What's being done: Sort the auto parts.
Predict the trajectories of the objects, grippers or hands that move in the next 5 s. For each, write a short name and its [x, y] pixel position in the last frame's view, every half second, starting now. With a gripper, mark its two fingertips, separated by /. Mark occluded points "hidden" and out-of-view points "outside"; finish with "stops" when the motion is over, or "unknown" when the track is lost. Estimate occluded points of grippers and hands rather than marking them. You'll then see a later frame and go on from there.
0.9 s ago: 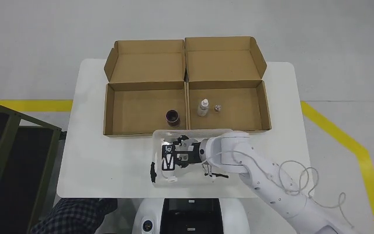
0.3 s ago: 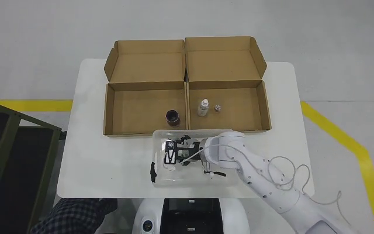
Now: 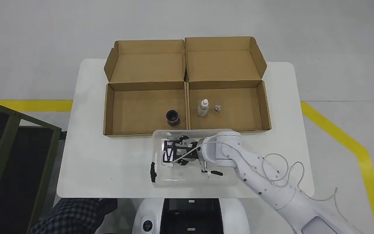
silver metal cylinder: hidden hidden hidden [165, 143] [161, 123] [172, 102] [178, 93] [175, 95] [167, 100] [158, 106] hidden
robot's right gripper: [169, 164]/[171, 138] [168, 156]/[168, 147] [166, 157]/[166, 147] [161, 151]/[161, 140] [154, 130]/[156, 115] [166, 106]/[171, 89] [172, 102]/[178, 85] [170, 103]/[175, 87] [160, 107]/[164, 94] [152, 113]/[155, 102] [148, 117]/[151, 108]

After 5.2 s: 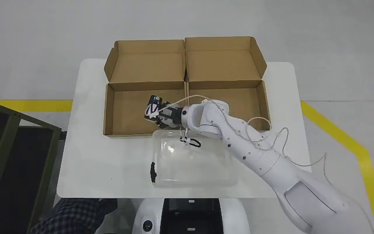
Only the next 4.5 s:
robot's right gripper: [147, 118]/[150, 110] [145, 122]/[147, 114] [147, 124]/[148, 116] [145, 123]/[148, 108] [141, 115]/[145, 96] [168, 121]/[186, 85] [205, 120]/[237, 87] [241, 137]/[277, 112] [256, 142]/[295, 117] [256, 142]/[295, 117]

